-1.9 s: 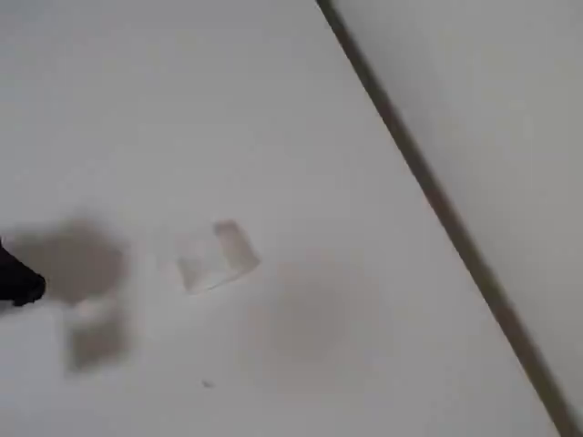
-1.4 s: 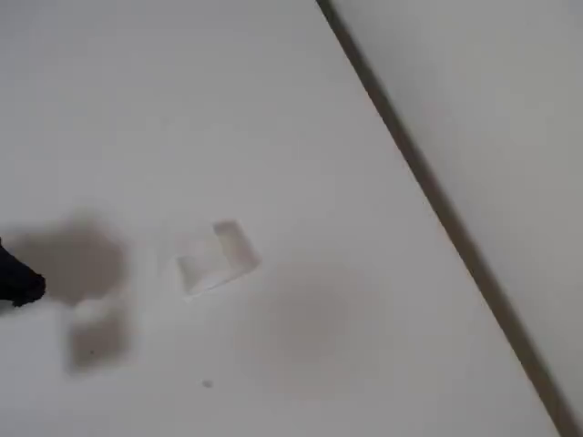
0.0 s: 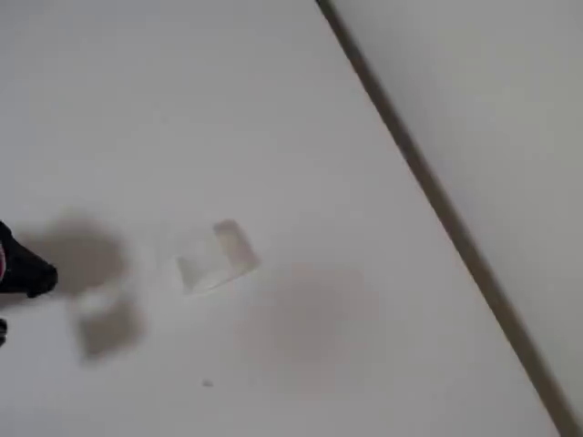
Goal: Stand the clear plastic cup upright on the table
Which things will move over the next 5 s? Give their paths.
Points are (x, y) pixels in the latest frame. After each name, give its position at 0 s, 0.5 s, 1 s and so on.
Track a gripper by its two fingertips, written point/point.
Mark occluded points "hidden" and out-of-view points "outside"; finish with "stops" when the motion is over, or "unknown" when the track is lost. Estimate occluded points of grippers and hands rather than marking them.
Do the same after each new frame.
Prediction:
clear plastic cup: (195, 258) (195, 258) (195, 258) (189, 224) (182, 183) (178, 215) (176, 242) (181, 249) (187, 255) (191, 259) (191, 259)
black robot gripper: (56, 273)/(50, 285) (132, 249)/(104, 262) (208, 224)/(157, 239) (212, 183)/(167, 218) (199, 137)/(166, 197) (191, 184)/(184, 243) (176, 224)/(189, 280) (133, 239)/(139, 280) (89, 255)/(90, 280) (54, 268)/(49, 282) (50, 277)/(46, 288)

